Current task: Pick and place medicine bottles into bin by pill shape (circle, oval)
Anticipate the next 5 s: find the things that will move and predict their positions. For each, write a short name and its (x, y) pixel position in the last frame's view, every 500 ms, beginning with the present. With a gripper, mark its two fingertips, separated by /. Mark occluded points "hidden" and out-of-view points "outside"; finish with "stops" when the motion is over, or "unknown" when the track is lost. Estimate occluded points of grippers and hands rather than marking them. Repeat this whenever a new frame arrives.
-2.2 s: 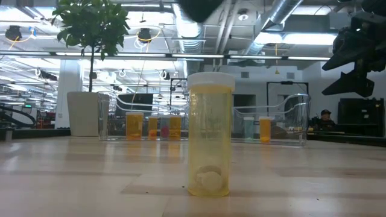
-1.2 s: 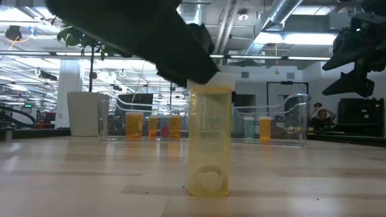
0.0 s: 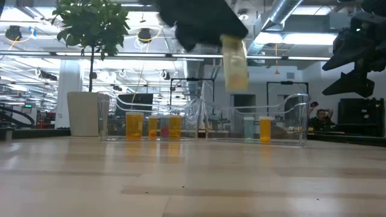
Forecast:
pale yellow pill bottle with white cap: (235, 61) (243, 72) (248, 99) (247, 110) (249, 116) (249, 120) (249, 124) (249, 127) stops
robot's left gripper: (244, 50)/(245, 40) (241, 63)/(248, 60) (250, 95)/(256, 94) (247, 107)/(254, 106) (247, 111)/(254, 110) (249, 113)/(255, 112) (249, 113)/(255, 112) (248, 113)/(257, 112) (246, 98)/(255, 96) (238, 5)/outside outside
robot's right gripper: (322, 70)/(323, 92) (322, 70)/(323, 92) (322, 70)/(322, 92) (322, 70)/(322, 92) (322, 70)/(322, 92) (322, 70)/(322, 92) (323, 70)/(322, 92) (323, 70)/(322, 92) (322, 70)/(322, 92) (318, 69)/(319, 89) (311, 16)/(300, 39)

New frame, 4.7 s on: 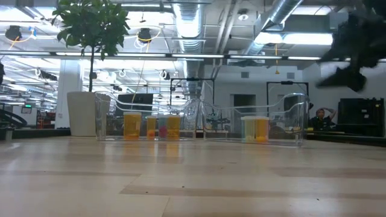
robot's left gripper: outside outside (121, 37)/(115, 22) (113, 41)/(106, 26) (108, 61)/(105, 50) stops
robot's right gripper: (318, 68)/(318, 88) (310, 20)/(300, 42) (305, 36)/(296, 55) (308, 21)/(300, 41) (300, 45)/(293, 64) (301, 54)/(293, 70) (299, 56)/(293, 71) stops

